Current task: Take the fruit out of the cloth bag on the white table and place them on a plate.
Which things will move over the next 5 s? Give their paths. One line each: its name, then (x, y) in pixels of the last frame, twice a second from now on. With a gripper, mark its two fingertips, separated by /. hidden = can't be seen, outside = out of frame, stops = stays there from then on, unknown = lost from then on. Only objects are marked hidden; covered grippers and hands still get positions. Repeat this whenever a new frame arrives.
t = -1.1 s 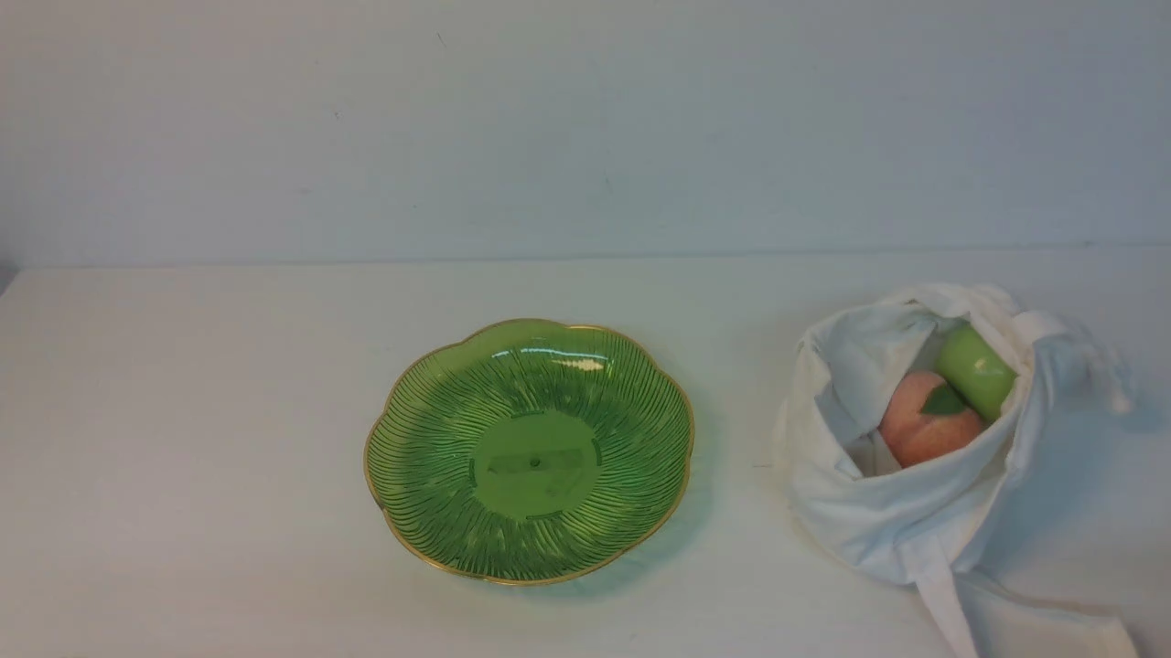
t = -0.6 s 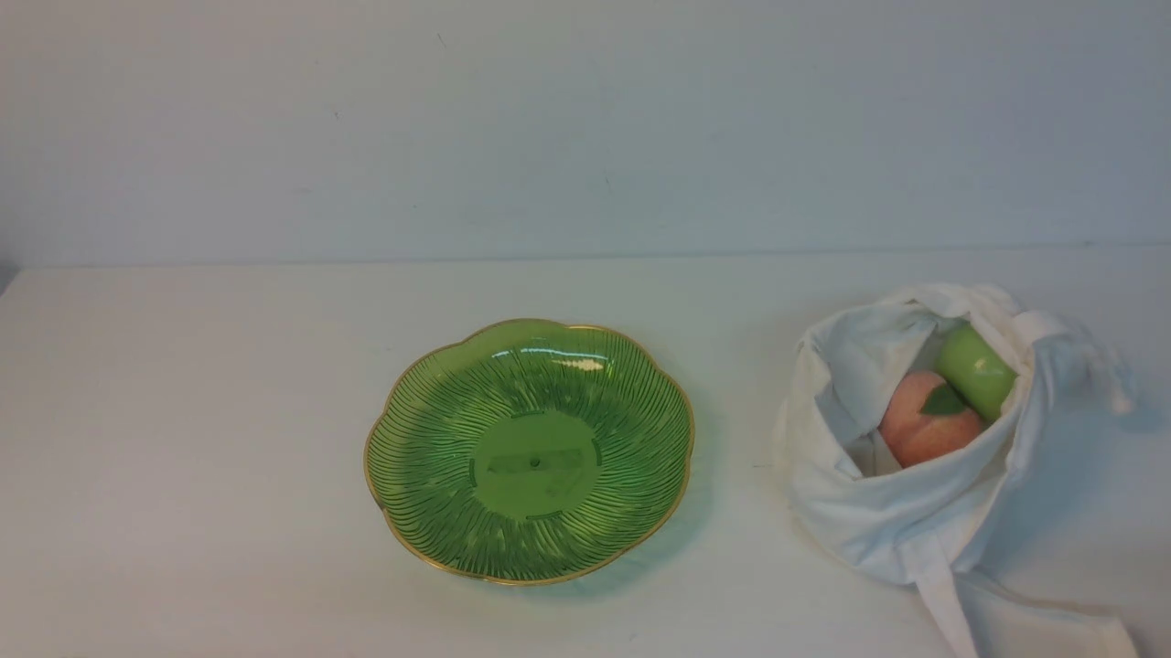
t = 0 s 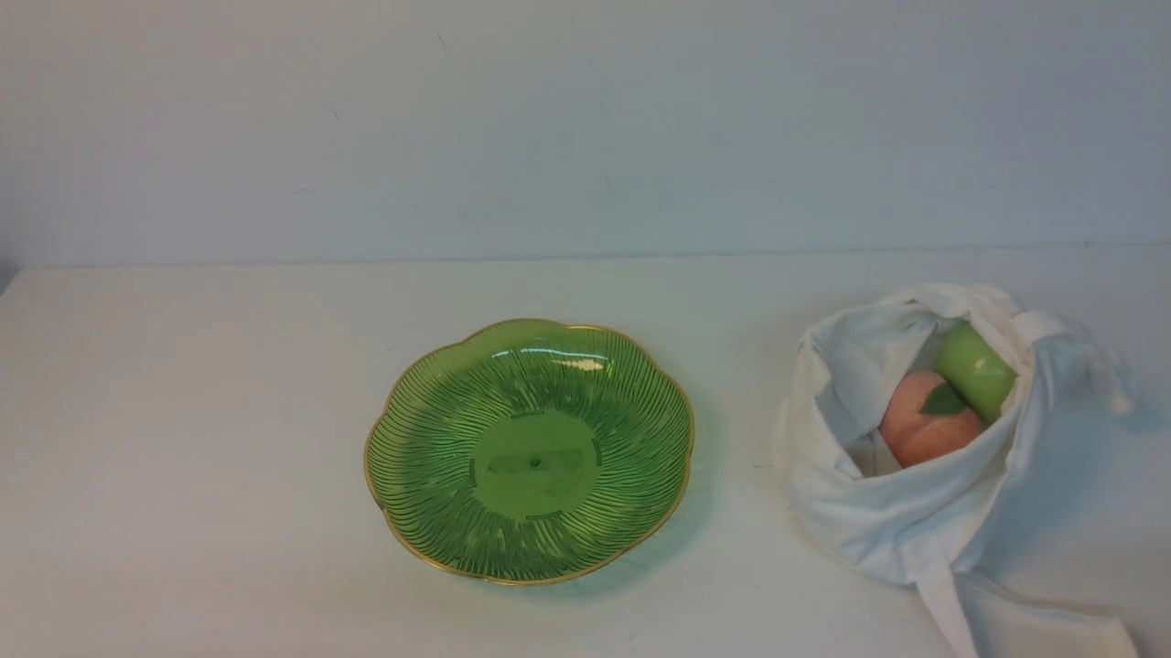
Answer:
pink peach: (931, 420) (931, 420) (931, 420) (931, 420) (931, 420) (931, 420) (938, 414) (945, 413) (944, 397) (939, 357) (682, 398)
green apple: (977, 371) (977, 371) (977, 371) (977, 371) (977, 371) (977, 371) (990, 376) (1003, 384) (1004, 398) (1004, 417) (1004, 419)
white cloth bag: (937, 442) (937, 442) (937, 442) (937, 442) (937, 442) (937, 442) (945, 440) (951, 444) (954, 456) (960, 471) (961, 472)
robot's right gripper: outside outside outside outside (1084, 251)/(1084, 251) (923, 360)/(936, 358) (899, 398)/(978, 374) (905, 421)/(981, 390) (918, 410)/(984, 388) (916, 354)/(988, 337) (594, 314)/(654, 283)

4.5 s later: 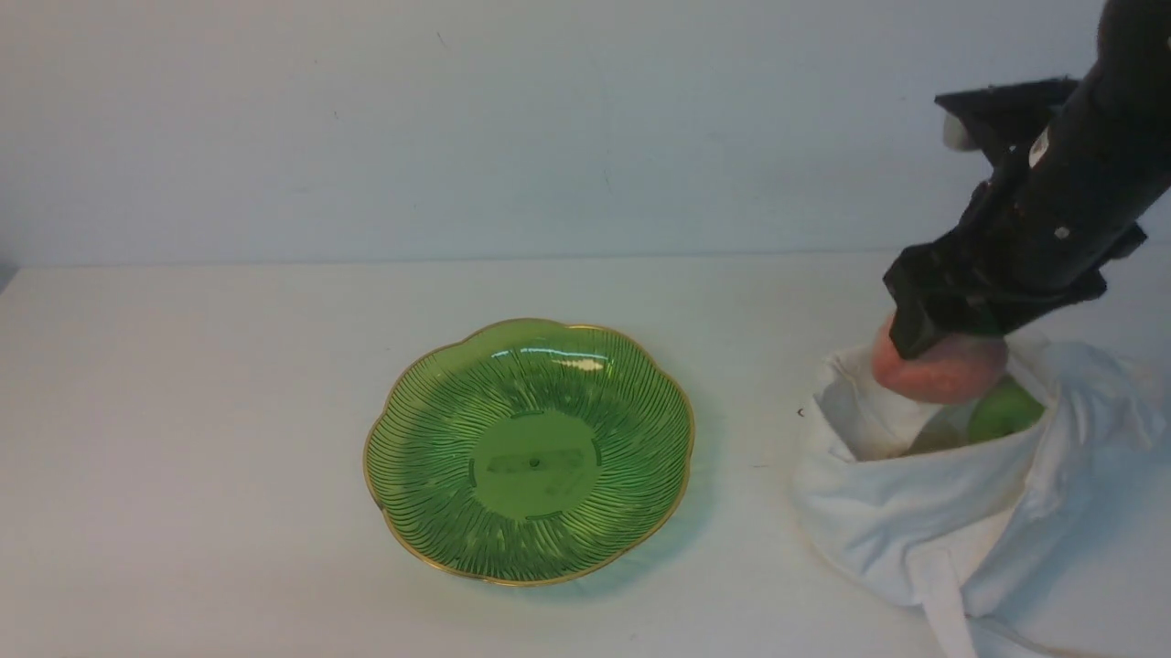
pink peach: (939, 355) (664, 401) (512, 449) (521, 470) stops
robot's right gripper: (908, 339)/(980, 321) (570, 328)/(629, 295) (489, 460)/(545, 423) (530, 470)/(598, 421) (819, 52)/(820, 51) outside outside outside outside stops

